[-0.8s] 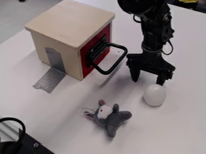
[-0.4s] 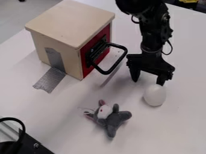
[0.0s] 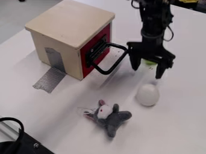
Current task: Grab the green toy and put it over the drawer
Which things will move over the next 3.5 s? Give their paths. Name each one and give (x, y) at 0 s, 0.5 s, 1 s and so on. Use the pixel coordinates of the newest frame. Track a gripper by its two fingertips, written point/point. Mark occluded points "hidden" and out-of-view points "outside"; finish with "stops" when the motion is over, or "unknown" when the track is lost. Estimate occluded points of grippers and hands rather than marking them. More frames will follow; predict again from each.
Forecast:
green toy: (151, 58) (151, 58) (149, 57) (140, 40) (130, 24) (102, 15) (70, 30) (71, 27)
white ball: (148, 95) (154, 95) (154, 95) (154, 95) (154, 95) (151, 96) (153, 96) (156, 95)
black robot gripper: (135, 70)/(158, 78) (144, 53)/(164, 62) (138, 59)/(157, 68) (129, 44)/(148, 51) (120, 29)/(140, 34) (93, 21)/(113, 25) (62, 37)/(81, 40) (62, 33)/(83, 37)

